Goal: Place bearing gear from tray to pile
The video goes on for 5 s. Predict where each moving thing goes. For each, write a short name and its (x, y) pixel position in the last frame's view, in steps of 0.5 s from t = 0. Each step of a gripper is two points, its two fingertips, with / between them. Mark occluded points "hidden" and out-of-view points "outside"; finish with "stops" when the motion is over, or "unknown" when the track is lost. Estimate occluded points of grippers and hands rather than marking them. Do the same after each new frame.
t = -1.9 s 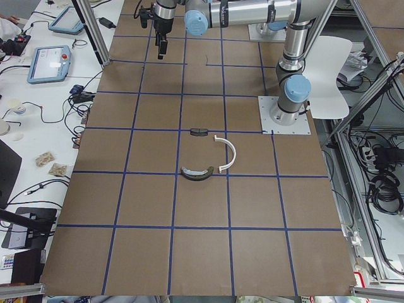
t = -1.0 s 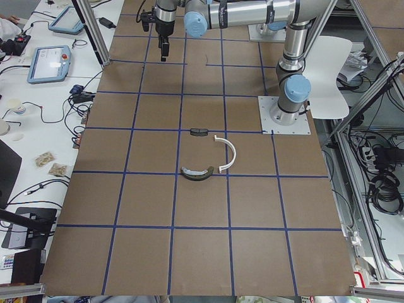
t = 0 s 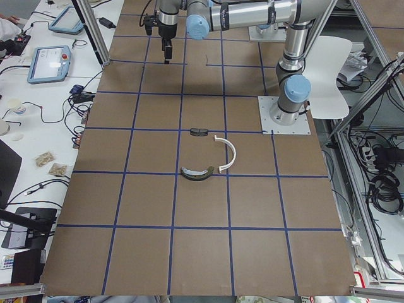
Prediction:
robot's left gripper: (167, 64)/(165, 52) (168, 64)/(166, 51) (172, 61)/(170, 49) (179, 59)/(177, 47) (179, 57)/(177, 45) (179, 55)/(177, 43) (183, 52)/(179, 40) (180, 53)/(177, 40) (190, 47)/(192, 34) (193, 49)/(194, 37) (192, 52)/(193, 40)

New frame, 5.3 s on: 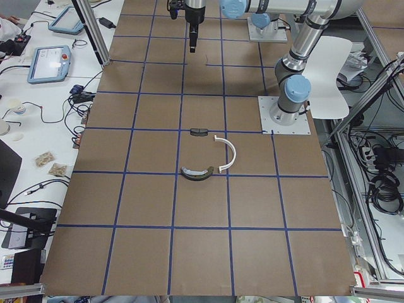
robot's left gripper: (193, 53)/(193, 40) (192, 53)/(193, 40) (193, 53)/(193, 40) (193, 53)/(194, 41) (193, 53)/(194, 41) (192, 53)/(193, 41) (182, 60)/(182, 47) (180, 63)/(179, 51) (189, 66)/(188, 55) (194, 70)/(193, 59) (196, 71)/(195, 62)
robot's right gripper: outside outside (193, 32)/(193, 30) (190, 56)/(190, 54) (190, 64)/(190, 62) (186, 55)/(186, 47) (181, 23)/(182, 15) outside outside outside outside

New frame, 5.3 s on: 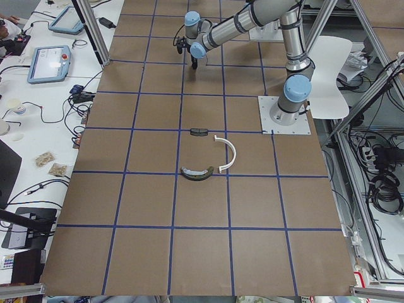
small black bearing gear: (193, 65) (191, 69) (190, 73) (189, 75) hidden hidden (202, 145) stops
robot's left gripper: (195, 70)/(194, 63) (193, 68)/(193, 65) (188, 69)/(188, 66) (189, 90)/(190, 87) (195, 126)/(196, 122) (202, 146)/(203, 142) (198, 147)/(198, 139) (186, 134)/(189, 119) (179, 113)/(180, 98) (181, 100)/(180, 84) (184, 97)/(182, 81)
robot's right gripper: outside outside outside outside outside outside outside outside outside (190, 2)/(190, 0) (189, 44)/(190, 42)

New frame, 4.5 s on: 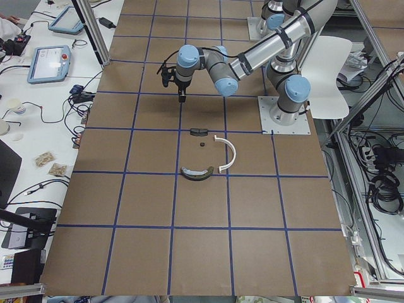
robot's left gripper: (181, 100)/(180, 85) (183, 97)/(182, 81) (188, 93)/(185, 77) (188, 87)/(186, 72) (190, 79)/(187, 66) (191, 72)/(188, 60) (190, 69)/(187, 59) (192, 71)/(189, 62) (193, 72)/(190, 64) (193, 69)/(192, 66) (190, 69)/(189, 65)
robot's right gripper: outside (189, 40)/(190, 38) (191, 62)/(191, 60) (182, 51)/(183, 45) (173, 13)/(176, 6) outside outside outside stops

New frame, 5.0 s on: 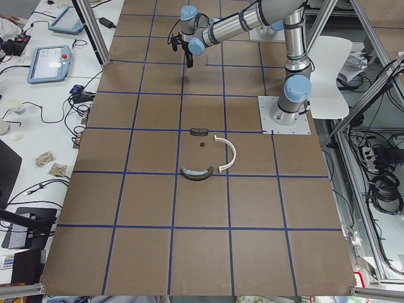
small black bearing gear: (190, 66) (195, 94) (199, 121) (203, 144) (202, 149) (202, 154) (201, 150) stops
robot's left gripper: (190, 69)/(189, 66) (189, 83)/(189, 79) (198, 113)/(199, 109) (207, 145)/(209, 141) (208, 153)/(209, 148) (204, 154)/(205, 149) (201, 152)/(202, 147) (199, 150)/(201, 143) (190, 132)/(193, 118) (189, 84)/(187, 70) (190, 53)/(189, 40)

